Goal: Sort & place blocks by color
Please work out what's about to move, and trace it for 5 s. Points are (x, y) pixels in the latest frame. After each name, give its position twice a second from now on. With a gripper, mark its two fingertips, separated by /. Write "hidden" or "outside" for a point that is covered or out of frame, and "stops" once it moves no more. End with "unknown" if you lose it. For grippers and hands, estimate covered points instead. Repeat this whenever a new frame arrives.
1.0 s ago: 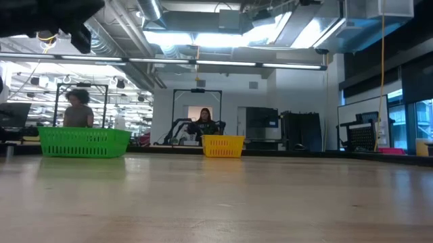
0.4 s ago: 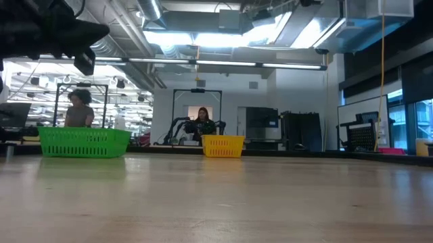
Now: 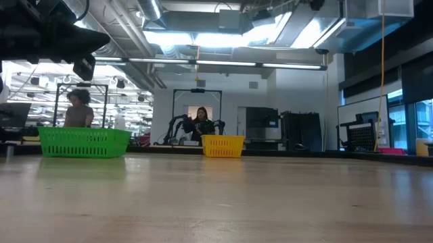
robot's right gripper: outside outside (362, 25)/(362, 25) (357, 49)/(357, 49) (346, 60)/(345, 61) stops

